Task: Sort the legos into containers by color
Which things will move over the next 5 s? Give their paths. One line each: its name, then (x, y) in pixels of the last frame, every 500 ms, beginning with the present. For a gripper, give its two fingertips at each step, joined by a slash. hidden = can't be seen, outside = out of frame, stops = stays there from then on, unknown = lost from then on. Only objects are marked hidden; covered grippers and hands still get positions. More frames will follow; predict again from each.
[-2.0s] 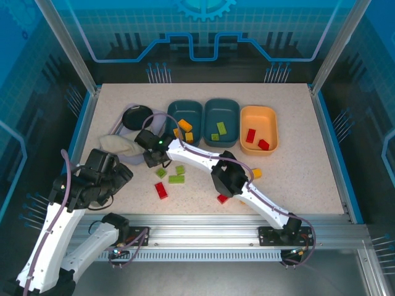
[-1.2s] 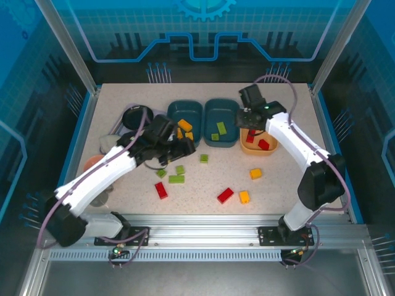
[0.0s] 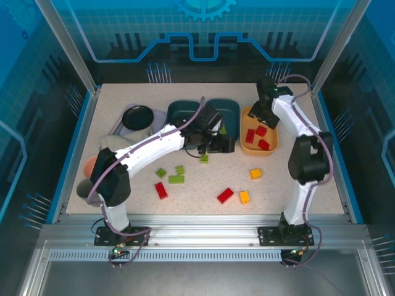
yellow lego brick: (256, 173) (256, 173) (256, 173) (252, 173) hidden hidden hidden (187, 114) stops
robot's left gripper: (214, 151)/(231, 150) (234, 165)/(252, 164) (244, 168)/(263, 169) (245, 173)/(256, 174) (237, 171)/(247, 172) (211, 146)/(220, 145) (181, 112)/(189, 109) (183, 117)/(190, 113) (181, 116)/(193, 110) (155, 126)/(170, 115) (130, 180)/(143, 164)
robot's right gripper: (255, 118)/(268, 125) (269, 151)/(287, 157) (272, 161)/(290, 165) (272, 162)/(290, 166) (272, 165)/(289, 168) (263, 163)/(280, 166) (234, 144)/(247, 148) (225, 131)/(238, 137) (222, 131)/(235, 135) (207, 155)/(222, 150) (177, 168)/(191, 162)

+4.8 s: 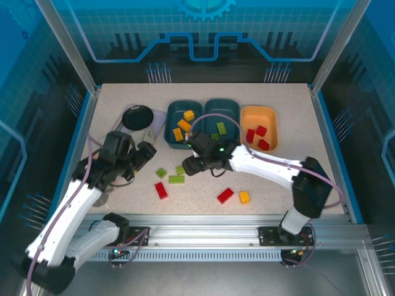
small green lego brick: (180, 170) (180, 170) (180, 170) (182, 168) hidden (219, 115) stops
robot's left gripper: (138, 167)/(152, 152) (127, 187)/(140, 170) (127, 189)/(141, 173) (139, 179)/(152, 164) (160, 156)/(173, 142) (165, 150)/(179, 137) (162, 155)/(177, 142) (192, 162)/(206, 152) (233, 187)/(247, 181) (239, 201)/(252, 197) (242, 202)/(248, 200)
robot's right gripper: (188, 167)/(202, 160) (172, 168)/(186, 163) (179, 171)/(187, 169) (190, 152)/(195, 151) (214, 111)/(220, 112) (214, 114)/(225, 115) (217, 93)/(230, 94) (234, 137)/(247, 137) (252, 171)/(271, 170) (260, 171)/(279, 171) (262, 171)/(280, 172)

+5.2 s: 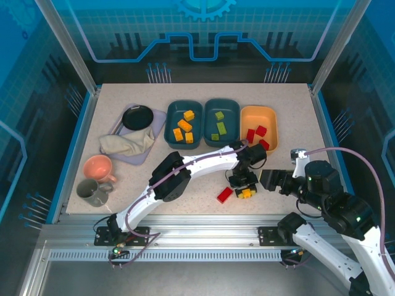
yellow lego brick: (246, 193) (207, 148) (182, 119) (178, 115) stops
long red lego brick: hidden hidden (161, 191) (161, 191) (161, 191) (161, 191) (161, 191) hidden (166, 185) (194, 163) (246, 125)
robot's left gripper: (243, 197)/(249, 195) (212, 141)/(218, 138) (177, 120)/(183, 117) (176, 117)/(181, 115) (177, 120)/(184, 117) (171, 111)/(185, 104) (123, 163)/(138, 149) (104, 194)/(121, 178) (106, 197)/(122, 182) (131, 187)/(145, 173) (171, 154)/(184, 142)
robot's right gripper: (262, 171)/(280, 172) (242, 161)/(260, 160) (217, 136)/(233, 137) (216, 129)/(231, 131) (215, 127)/(230, 130) (205, 139)/(221, 136) (168, 187)/(182, 177) (157, 198)/(171, 189) (160, 193)/(166, 189) (193, 149)/(199, 148) (249, 118)/(255, 120)

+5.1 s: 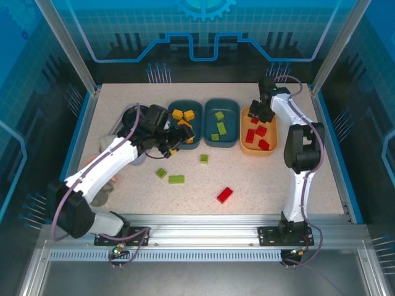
small green lego brick: (161, 173) (161, 173) (161, 173) (161, 173) (162, 171) (176, 157) (210, 128) (217, 131) (225, 134) (228, 136) (228, 136)
robot's left gripper: (178, 149)/(192, 138) (197, 153)/(211, 145) (176, 163)/(191, 155) (148, 178)/(162, 165) (158, 178)/(164, 172) (174, 152)/(179, 148) (212, 128)/(218, 125) (223, 133)/(229, 130) (220, 131)/(233, 125) (182, 146)/(199, 138) (158, 178)/(175, 170)
robot's right gripper: (252, 117)/(257, 120) (248, 116)/(258, 121) (248, 110)/(261, 115) (217, 144)/(231, 144) (217, 145)/(231, 145) (229, 134)/(243, 136) (246, 124)/(259, 131) (251, 127)/(264, 134) (250, 133)/(264, 139) (232, 171)/(247, 177) (223, 188)/(237, 198)

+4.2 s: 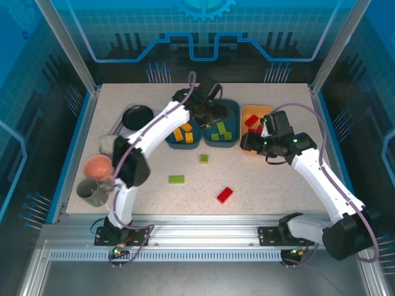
long red lego brick: (225, 195) (225, 195) (226, 196) (229, 187) (248, 146) (261, 122) (263, 118) (264, 121) (267, 123) stops
robot's left gripper: (211, 125)/(227, 118) (168, 167)/(186, 160) (156, 180)/(173, 172) (154, 183)/(171, 175) (181, 158)/(197, 149) (202, 135)/(216, 125) (202, 133)/(216, 123) (198, 137)/(212, 127) (194, 139)/(208, 129) (154, 165)/(170, 153) (126, 189)/(141, 174)
robot's right gripper: (244, 143)/(258, 148) (228, 183)/(244, 192) (222, 192)/(233, 201) (224, 191)/(229, 195) (253, 139)/(260, 141) (262, 121)/(268, 121) (261, 118)/(267, 118) (262, 122)/(268, 121) (260, 121)/(273, 121) (203, 143)/(217, 136) (177, 183)/(186, 168)

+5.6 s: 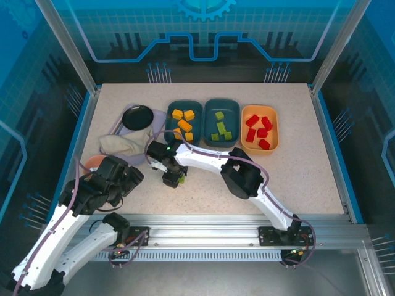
long green lego brick: (177, 179) (179, 178) (193, 149) (226, 112) (229, 119) (229, 121) hidden (229, 121) stops
robot's left gripper: (122, 192)/(138, 177) (124, 190)/(139, 175) (147, 182)/(161, 169) (175, 152)/(189, 140) (183, 144)/(197, 133) (172, 147)/(187, 136) (144, 179)/(160, 167) (144, 182)/(159, 170) (144, 182)/(159, 170) (145, 182)/(160, 170) (166, 150)/(181, 139)
robot's right gripper: (174, 183)/(180, 172) (178, 179)/(181, 175) (190, 148)/(194, 145) (223, 110)/(229, 110) (224, 114)/(235, 114) (215, 115)/(228, 113) (200, 163)/(215, 157) (202, 163)/(214, 162) (200, 160)/(211, 159) (203, 156)/(209, 155) (217, 116)/(222, 117)

